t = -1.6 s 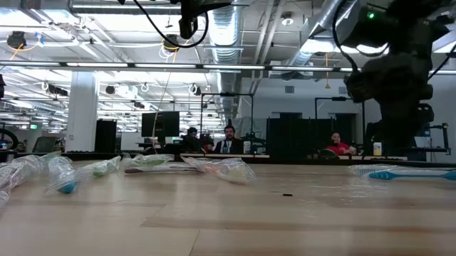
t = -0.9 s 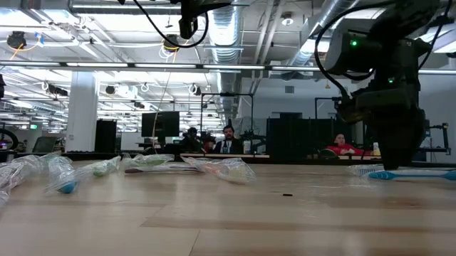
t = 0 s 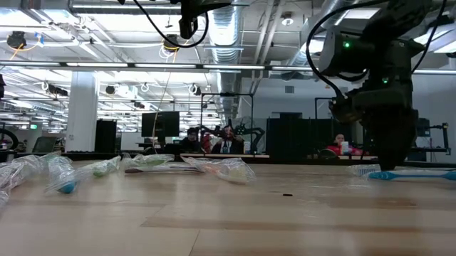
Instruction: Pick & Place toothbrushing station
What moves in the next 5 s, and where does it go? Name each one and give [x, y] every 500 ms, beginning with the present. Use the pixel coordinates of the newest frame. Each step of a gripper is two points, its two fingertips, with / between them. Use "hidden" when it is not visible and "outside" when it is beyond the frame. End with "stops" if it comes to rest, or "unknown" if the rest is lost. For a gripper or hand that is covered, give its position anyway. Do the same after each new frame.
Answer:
clear-wrapped toothbrush with blue bristles: [398, 171] [384, 132] [370, 93] [390, 39] [429, 6] hidden hidden hidden hidden hidden hidden
robot's left gripper: [231, 1]/outside [231, 1]/outside [231, 1]/outside [231, 1]/outside [232, 1]/outside outside outside outside outside outside outside
robot's right gripper: [391, 172]/[395, 175] [392, 159]/[392, 160] [332, 77]/[332, 77] [356, 25]/[356, 26] outside outside outside outside outside outside outside

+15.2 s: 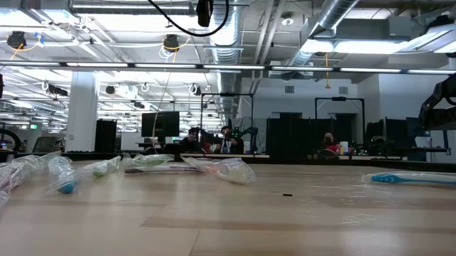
robot's left gripper: outside outside outside outside outside outside outside outside [245, 10]/[245, 3] [241, 17]/[242, 10] [240, 16]/[241, 9]

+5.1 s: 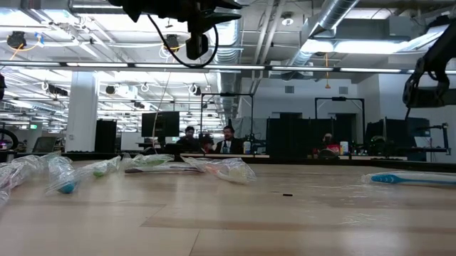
robot's right gripper: outside outside outside outside outside outside outside outside [368, 33]/[368, 33] [347, 48]/[347, 48] [325, 35]/[325, 35]

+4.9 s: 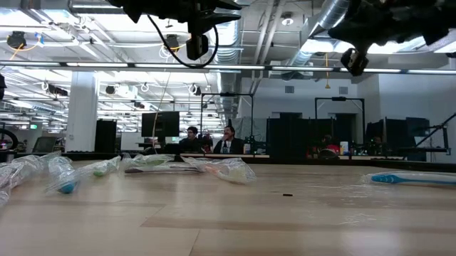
robot's left gripper: [240, 17]/[240, 10] [240, 18]/[240, 11] [233, 35]/[233, 33] [199, 59]/[199, 59] [146, 74]/[146, 74] [112, 98]/[113, 98] [104, 118]/[116, 114] [108, 124]/[124, 121] [95, 152]/[113, 150] [102, 168]/[118, 165] [112, 167]/[129, 163]
robot's right gripper: [329, 34]/[329, 34] [308, 31]/[308, 31] [290, 26]/[290, 26] [288, 18]/[288, 18] [289, 17]/[289, 17] [292, 24]/[292, 24] stops

